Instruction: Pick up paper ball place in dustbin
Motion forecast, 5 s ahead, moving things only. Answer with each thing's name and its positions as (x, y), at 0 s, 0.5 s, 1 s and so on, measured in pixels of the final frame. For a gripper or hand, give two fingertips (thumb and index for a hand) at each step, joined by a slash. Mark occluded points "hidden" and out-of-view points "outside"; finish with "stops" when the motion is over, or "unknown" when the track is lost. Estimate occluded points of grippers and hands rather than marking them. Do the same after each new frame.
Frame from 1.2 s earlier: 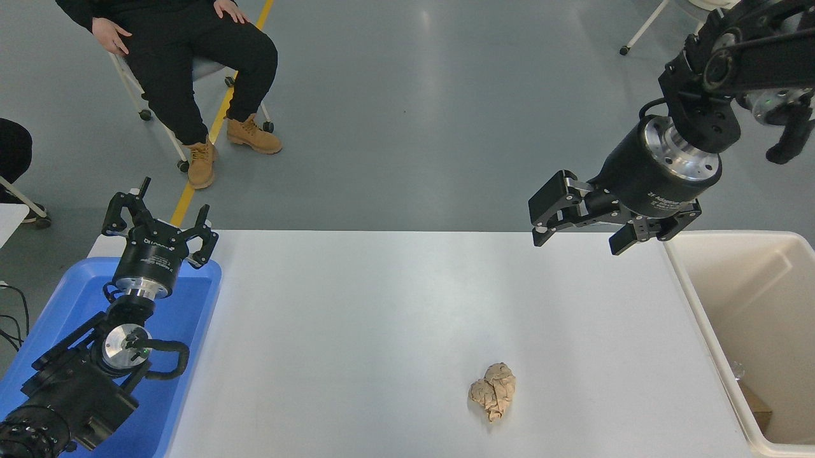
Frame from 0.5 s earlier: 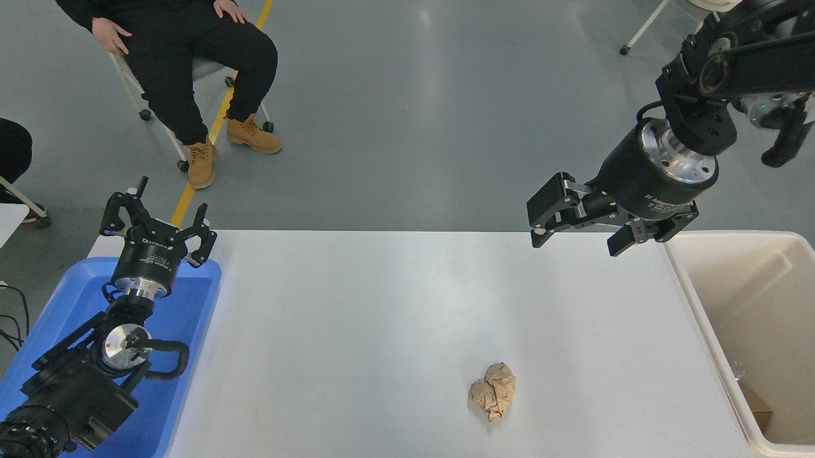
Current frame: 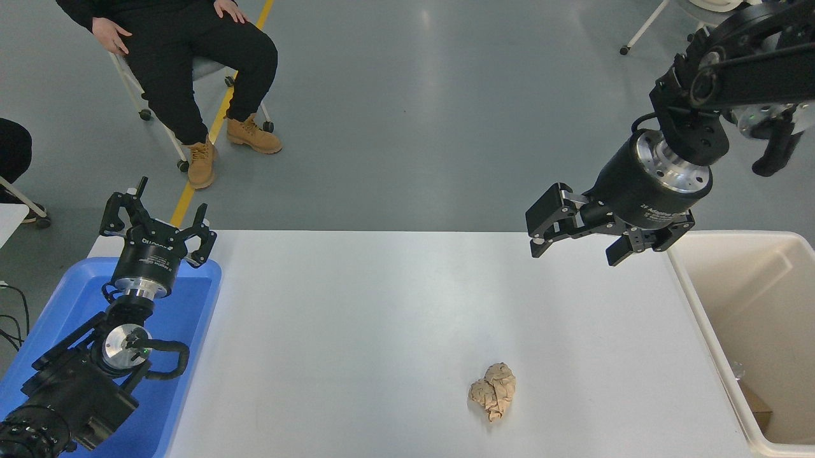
crumpled brown paper ball: (493, 392) (493, 392) (493, 392) (493, 392) (493, 392) (493, 392) (493, 392) (493, 392) (490, 393) (513, 350) (541, 264)
robot's right gripper: (539, 252)/(609, 260) (543, 258)/(612, 269) (549, 255)/(617, 270) (548, 275)/(614, 291) (542, 292)/(603, 306) (519, 337)/(572, 351) (483, 360)/(531, 380) (481, 368)/(524, 390) (491, 394)/(491, 394) (515, 358)/(515, 358) (541, 276)/(541, 276)

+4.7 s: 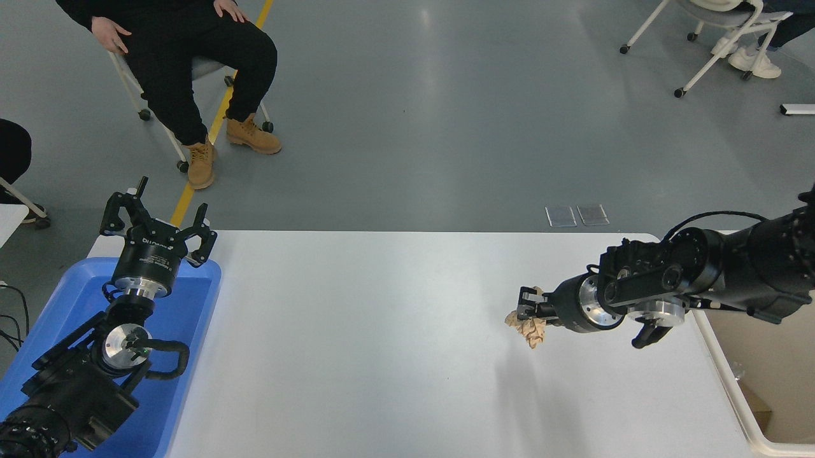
crumpled brown paper ball: (528, 321) (551, 218) (576, 169) (667, 135) (780, 173) (811, 276) (786, 336) (733, 371) hidden hidden hidden
white wheeled chair: (182, 74) (182, 74) (182, 74) (182, 74) (182, 74) (182, 74) (181, 74) (179, 72) (180, 67) (224, 72) (291, 81)
left hand: (131, 34)/(127, 52) (131, 34)/(127, 52) (131, 34)/(127, 52) (131, 34)/(127, 52) (131, 34)/(127, 52) (131, 34)/(127, 52) (137, 33)/(135, 49) (175, 30)/(177, 42) (242, 50)/(246, 60) (299, 33)/(300, 43) (345, 28)/(344, 40)
right hand: (220, 17)/(236, 22) (220, 17)/(236, 22) (220, 17)/(236, 22) (220, 17)/(236, 22) (220, 17)/(236, 22) (220, 17)/(236, 22) (219, 16)/(234, 22) (217, 17)/(230, 25) (229, 24)/(234, 37) (300, 29)/(307, 41) (345, 29)/(353, 42)
robot's right gripper: (531, 325)/(531, 325) (550, 230)/(550, 230) (576, 159)/(576, 159) (660, 114)/(660, 114) (794, 158)/(794, 158) outside (803, 305)/outside (807, 306)/outside (777, 232)/outside (671, 146)/(715, 178) (593, 174)/(648, 194)

